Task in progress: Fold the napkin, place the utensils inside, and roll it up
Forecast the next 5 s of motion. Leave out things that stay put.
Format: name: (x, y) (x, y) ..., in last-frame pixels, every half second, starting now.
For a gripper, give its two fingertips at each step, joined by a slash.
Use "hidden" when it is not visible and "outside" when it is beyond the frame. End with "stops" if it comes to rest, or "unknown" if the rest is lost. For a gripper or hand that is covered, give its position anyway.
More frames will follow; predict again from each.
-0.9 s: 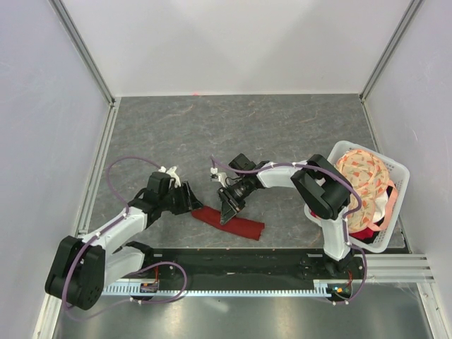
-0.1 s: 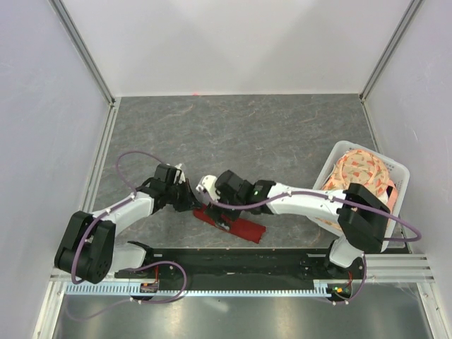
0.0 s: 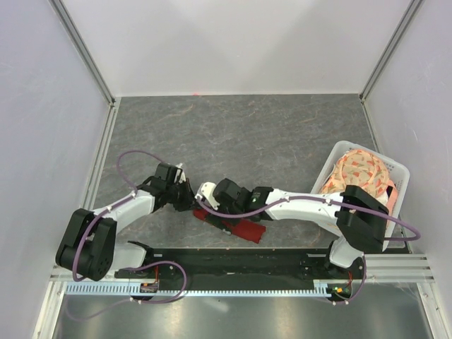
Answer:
robot's left gripper: (201, 206)/(201, 206) (201, 207)/(201, 207) (194, 201)/(206, 198) (194, 202)/(204, 200) (203, 205)/(204, 204) (204, 204)/(204, 204) (205, 205)/(205, 205) (203, 205)/(209, 202) (200, 199)/(208, 197) (199, 204)/(208, 201) (204, 206)/(204, 206)
robot's right gripper: (220, 227)/(228, 209) (221, 233)/(228, 215) (224, 223)/(227, 218) (224, 221)/(226, 219) (225, 223)/(227, 222) (225, 209)/(234, 198) (225, 222)/(234, 204) (230, 220)/(233, 214) (225, 224)/(227, 222) (226, 223)/(228, 222) (225, 218)/(231, 215)

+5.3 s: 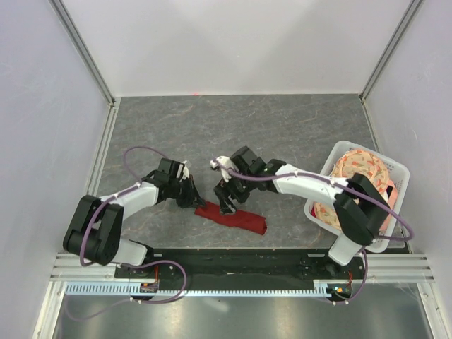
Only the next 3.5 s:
rolled red napkin: (231, 218) (231, 218) (230, 219) (228, 210) (226, 181) (225, 168) stops
robot's left gripper: (204, 205)/(204, 205) (205, 204)/(205, 204) (204, 203)/(207, 201) (182, 177)/(194, 170) (170, 166)/(182, 160) (168, 165)/(180, 158) (160, 152)/(176, 148) (153, 150)/(171, 152)
robot's right gripper: (221, 213)/(231, 199) (222, 224)/(230, 204) (225, 224)/(230, 210) (224, 214)/(227, 200) (222, 181)/(224, 166) (218, 174)/(220, 156) (219, 147)/(234, 127) (274, 168)/(295, 162)

